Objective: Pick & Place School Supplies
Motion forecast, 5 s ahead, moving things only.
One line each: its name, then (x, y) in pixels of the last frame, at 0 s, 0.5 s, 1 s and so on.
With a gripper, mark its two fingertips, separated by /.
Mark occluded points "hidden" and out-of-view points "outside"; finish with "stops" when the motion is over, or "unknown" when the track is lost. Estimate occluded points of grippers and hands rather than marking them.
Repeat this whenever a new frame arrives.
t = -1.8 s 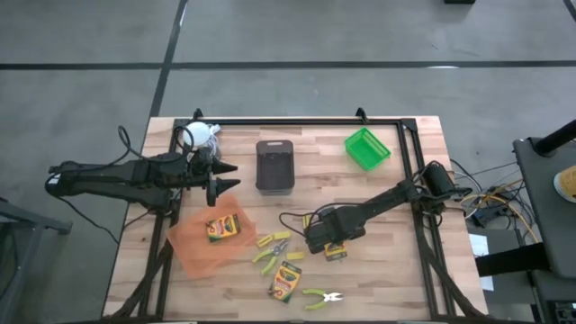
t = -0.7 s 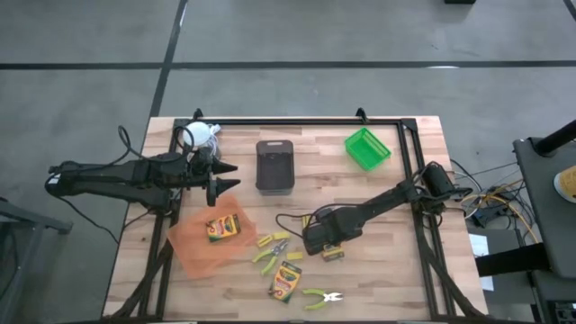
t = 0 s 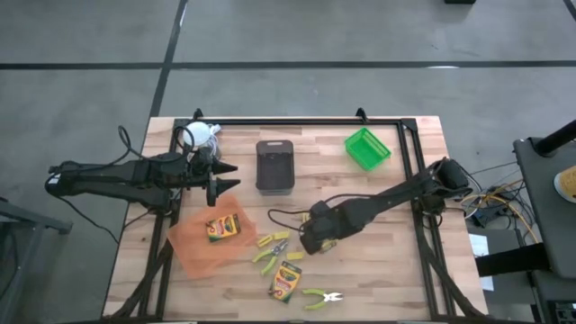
yellow crayon box: (324, 237) (314, 223) (312, 221) (312, 221) (312, 221) (312, 221) (311, 221) (306, 219) (303, 214) stops
robot's left gripper: (237, 168)/(240, 180) (237, 168)/(240, 180) (237, 168)/(240, 180) (237, 168)/(240, 180) (237, 166)/(240, 179) (244, 182)/(248, 180) (259, 191)/(264, 186) (271, 195)/(277, 190) (284, 200)/(291, 196) (294, 210)/(302, 207) (295, 214)/(303, 211)
robot's right gripper: (312, 238)/(326, 227) (312, 235)/(321, 217) (315, 236)/(319, 216) (314, 236)/(319, 216) (314, 236)/(319, 215) (314, 236)/(319, 215) (314, 236)/(318, 215) (307, 234)/(311, 212) (303, 227)/(307, 206) stops

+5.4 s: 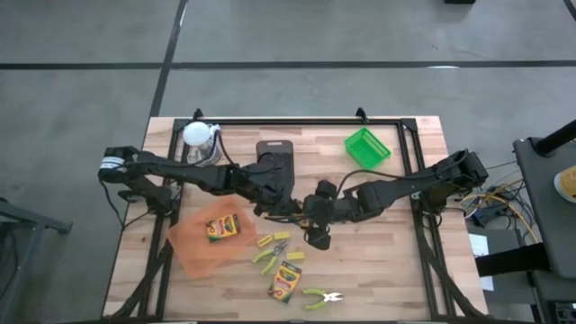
robot's right gripper: (302, 227)/(306, 206) (302, 227)/(306, 206) (302, 228)/(306, 206) (302, 228)/(306, 206) (302, 228)/(306, 206) (302, 228)/(306, 206) (301, 228)/(306, 206) (301, 228)/(305, 206) (303, 228)/(308, 206) (306, 230)/(310, 208) (312, 233)/(317, 211)

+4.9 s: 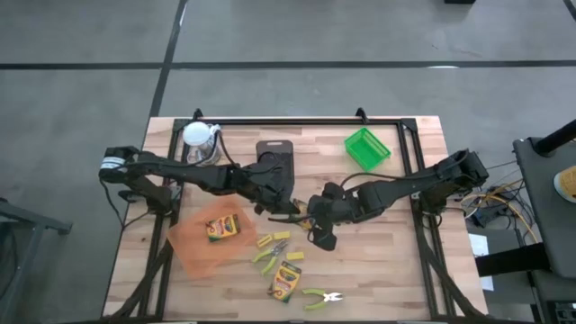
yellow crayon box: (303, 215) (304, 216) (305, 217) (288, 212) (256, 206) (224, 205) (215, 223) stops
robot's left gripper: (298, 212)/(299, 212) (297, 214)/(298, 213) (297, 213)/(298, 213) (285, 211)/(286, 211) (248, 198)/(249, 198) (217, 201)/(219, 201) (208, 216)/(209, 216) (209, 220)/(211, 220) stops
robot's right gripper: (312, 231)/(317, 210) (314, 233)/(318, 210) (316, 229)/(319, 207) (323, 221)/(326, 199) (327, 219)/(329, 196) (324, 223)/(327, 200) stops

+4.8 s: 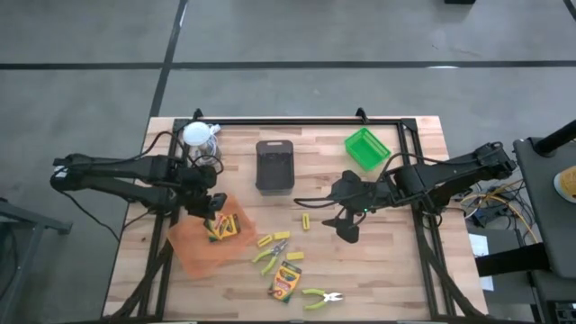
yellow crayon box: (215, 226) (216, 226) (219, 222) (221, 219) stops
robot's left gripper: (211, 218)/(213, 218) (211, 218)/(214, 218) (213, 213)/(216, 213) (213, 211)/(216, 210) (217, 209)/(219, 208) (216, 208)/(218, 207) (214, 209)/(218, 208) (215, 209)/(221, 207) (221, 207)/(228, 205) (240, 193)/(244, 195) (248, 200)/(251, 205)

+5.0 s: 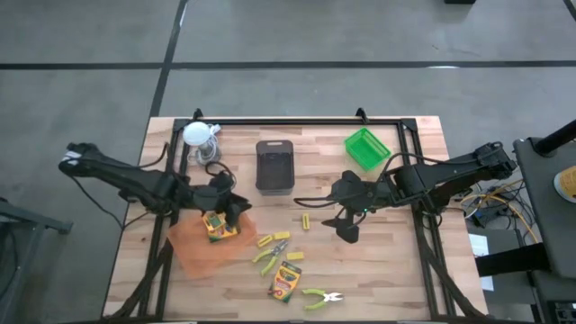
yellow crayon box: (220, 216) (220, 216) (220, 216) (220, 216) (220, 216) (220, 216) (220, 216) (220, 215) (218, 211) (214, 205) (213, 204)
yellow crayon box: (285, 282) (285, 282) (285, 282) (285, 282) (285, 282) (285, 282) (284, 281) (284, 281) (269, 281) (250, 282) (245, 282)
translucent orange tray: (212, 236) (212, 236) (212, 236) (212, 236) (212, 236) (212, 236) (212, 235) (212, 235) (211, 231) (210, 225) (210, 223)
green-handled pliers: (271, 256) (271, 256) (271, 256) (271, 256) (271, 256) (271, 256) (271, 256) (271, 256) (266, 256) (260, 257) (259, 257)
robot's left gripper: (248, 200)/(251, 205) (260, 213)/(261, 220) (261, 221)/(265, 224) (277, 239)/(276, 247) (288, 259)/(286, 267) (286, 266)/(283, 274) (286, 268)/(282, 275) (282, 267)/(279, 275) (262, 274)/(259, 282) (238, 271)/(238, 278) (242, 269)/(242, 277)

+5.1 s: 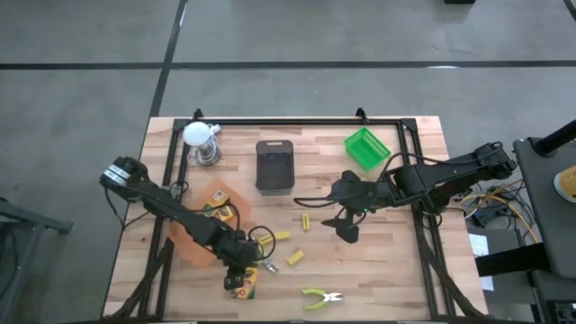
robot's left gripper: (244, 269)/(244, 276) (256, 276)/(255, 284) (247, 270)/(253, 273) (233, 279)/(242, 279) (232, 282)/(246, 283) (237, 287)/(250, 288) (240, 287)/(253, 288) (236, 284)/(250, 285) (234, 283)/(253, 284) stops

